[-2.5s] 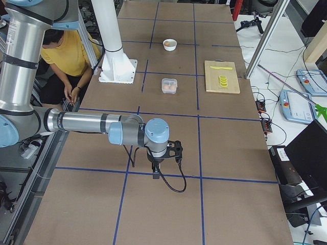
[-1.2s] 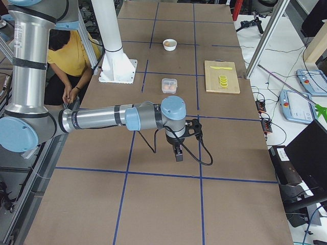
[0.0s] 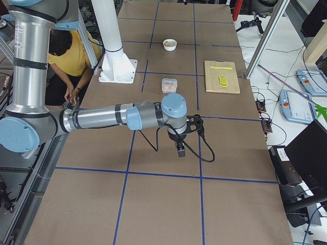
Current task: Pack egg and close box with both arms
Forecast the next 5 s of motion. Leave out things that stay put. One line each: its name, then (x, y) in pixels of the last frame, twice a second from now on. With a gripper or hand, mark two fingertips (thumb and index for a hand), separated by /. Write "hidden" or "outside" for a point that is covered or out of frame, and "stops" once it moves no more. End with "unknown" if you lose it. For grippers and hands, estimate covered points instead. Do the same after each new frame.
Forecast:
hand on the left: (71, 96)/(69, 102) (71, 96)/(69, 101) (71, 96)/(68, 101) (71, 97)/(69, 101) (71, 97)/(69, 102) (71, 97)/(69, 102) (72, 97)/(70, 103) (72, 97)/(70, 103) (70, 97)/(67, 103) (68, 96)/(64, 103) (64, 94)/(62, 101)
robot's left gripper: (190, 5)/(184, 7) (182, 21)/(180, 23) (175, 31)/(175, 33) (174, 38)/(175, 42) (171, 41)/(171, 45) (168, 43)/(168, 47) (166, 43)/(167, 47) stops

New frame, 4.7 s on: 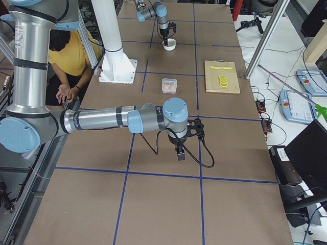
brown egg: (166, 44) (170, 43) (173, 41) (174, 44) (171, 52) (168, 60) (166, 68) (166, 74) (167, 79) stops
hand on the left: (67, 96)/(63, 103) (62, 93)/(61, 100) (58, 91)/(60, 98) (56, 90)/(60, 96) (57, 91)/(62, 96) (58, 92)/(64, 96) stops
robot's left gripper: (165, 45)/(166, 49) (166, 45)/(166, 49) (173, 40)/(172, 44) (177, 43)/(176, 45) (172, 54)/(170, 53) (167, 66)/(165, 64) (167, 77)/(166, 75) (167, 80)/(166, 79) (166, 81)/(166, 80) (167, 81)/(168, 79) (168, 81)/(169, 79)

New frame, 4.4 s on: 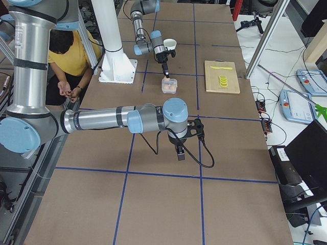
hand on the left: (59, 88)/(65, 96) (59, 89)/(64, 97) (58, 90)/(63, 97) (59, 90)/(63, 97) (61, 90)/(64, 97) (62, 91)/(66, 97) (68, 92)/(69, 97) (70, 92)/(70, 97) stops
robot's left gripper: (167, 81)/(167, 79) (168, 80)/(169, 79) (167, 81)/(169, 79) (167, 80)/(168, 79) (167, 80)/(168, 78) (168, 75)/(168, 73) (174, 61)/(172, 61) (187, 39)/(183, 43) (198, 10)/(193, 16) outside outside
robot's right gripper: (177, 140)/(181, 157) (177, 140)/(181, 157) (177, 140)/(181, 157) (178, 139)/(181, 156) (178, 139)/(181, 156) (178, 139)/(181, 156) (178, 139)/(181, 156) (177, 140)/(181, 157) (177, 139)/(181, 156) (177, 137)/(181, 154) (175, 122)/(178, 138)

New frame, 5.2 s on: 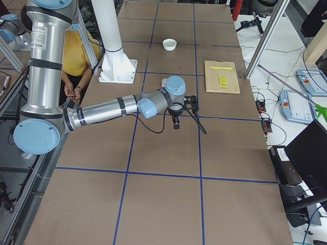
hand on the left: (73, 92)/(73, 97) outside outside (67, 92)/(71, 100) (67, 84)/(70, 92) (66, 73)/(70, 79) (65, 62)/(69, 67) (61, 60)/(66, 65) (56, 62)/(62, 66) stops
hand on the right: (74, 94)/(72, 100) outside outside (62, 88)/(64, 98) (63, 80)/(63, 90) (63, 69)/(61, 77) (64, 57)/(58, 65) (61, 54)/(54, 63) (58, 55)/(48, 66) (57, 52)/(49, 62) (56, 51)/(50, 60)
robot's right gripper: (175, 113)/(176, 128) (170, 98)/(170, 105) (168, 79)/(168, 79) (172, 78)/(172, 78) (180, 93)/(179, 101) (181, 123)/(183, 136) (169, 147)/(171, 162) (158, 153)/(157, 171) (157, 153)/(156, 171) (158, 154)/(157, 172) (159, 154)/(158, 172)

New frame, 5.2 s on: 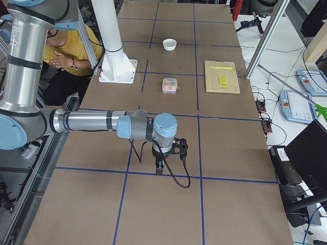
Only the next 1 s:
hand on the left: (57, 61)/(62, 66) (51, 60)/(52, 68) (45, 59)/(42, 69)
hand on the right: (55, 52)/(50, 60) (57, 57)/(53, 65) (60, 62)/(56, 70)

